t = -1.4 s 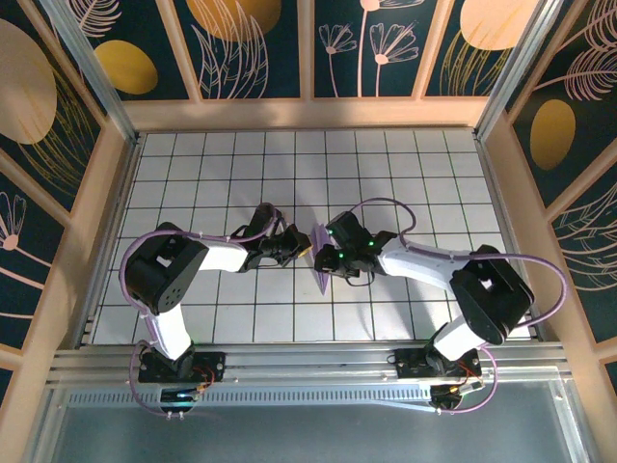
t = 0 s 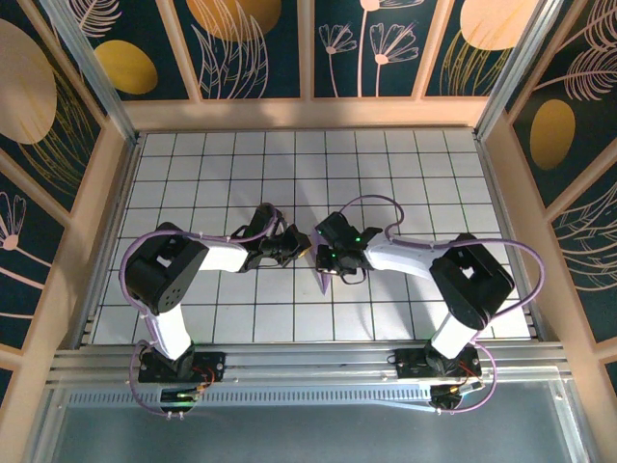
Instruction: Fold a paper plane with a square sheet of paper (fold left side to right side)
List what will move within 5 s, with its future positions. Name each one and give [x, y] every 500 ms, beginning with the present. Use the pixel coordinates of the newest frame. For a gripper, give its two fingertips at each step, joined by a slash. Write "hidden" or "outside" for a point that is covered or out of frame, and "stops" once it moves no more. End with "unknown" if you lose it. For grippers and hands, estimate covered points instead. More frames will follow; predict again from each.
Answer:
purple paper plane: [319, 257] [319, 257] [319, 257] [319, 257] [322, 248] [326, 227] [325, 210] [325, 193] [326, 194] stops
robot's left gripper: [311, 246]/[311, 246] [311, 246]/[311, 246] [311, 246]/[311, 246] [311, 246]/[311, 245] [304, 243]/[311, 236] [246, 209]/[267, 196] [210, 224]/[239, 209] [208, 229]/[238, 215] [209, 230]/[239, 215] [208, 229]/[238, 214] [208, 225]/[238, 210]
robot's right gripper: [321, 267]/[327, 267] [319, 272]/[325, 272] [320, 274]/[324, 274] [323, 273]/[326, 273] [325, 271]/[325, 271] [330, 224]/[330, 224] [327, 207]/[327, 207] [327, 211]/[328, 211] [327, 213]/[328, 213] [326, 214]/[332, 214] [328, 215]/[336, 215]

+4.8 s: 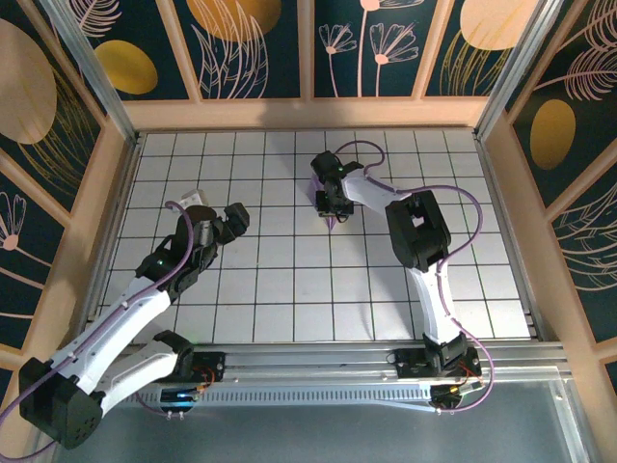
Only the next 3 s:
robot's left gripper: [207, 224]/[238, 209] [209, 224]/[240, 209] [209, 223]/[240, 208] [198, 218]/[228, 200] [188, 219]/[217, 200] [177, 216]/[209, 199] [150, 223]/[184, 208]
robot's right gripper: [327, 214]/[335, 215] [329, 212]/[337, 212] [330, 207]/[341, 207] [348, 193]/[369, 196] [407, 199]/[437, 208] [418, 219]/[449, 227] [413, 214]/[444, 217]

